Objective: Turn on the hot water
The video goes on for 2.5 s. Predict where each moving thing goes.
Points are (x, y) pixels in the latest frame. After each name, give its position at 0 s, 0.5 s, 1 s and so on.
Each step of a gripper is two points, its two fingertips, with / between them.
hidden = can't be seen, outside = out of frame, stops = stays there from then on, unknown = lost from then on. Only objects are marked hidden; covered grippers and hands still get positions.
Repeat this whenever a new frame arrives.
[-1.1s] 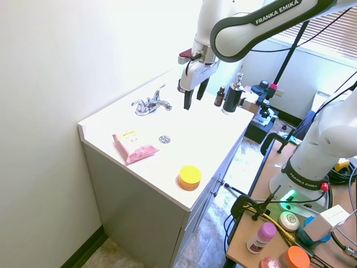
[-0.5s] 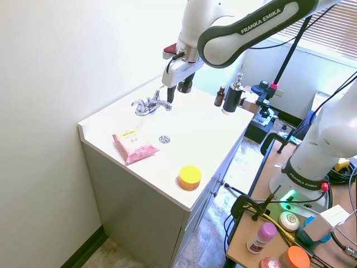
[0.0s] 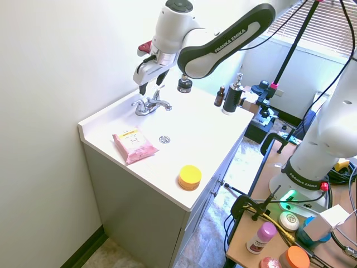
robot gripper: (142, 94)/(158, 85) (132, 98)/(148, 88) (132, 104)/(147, 94) (139, 106)/(154, 95) (147, 105)/(161, 94) (150, 104)/(164, 93)

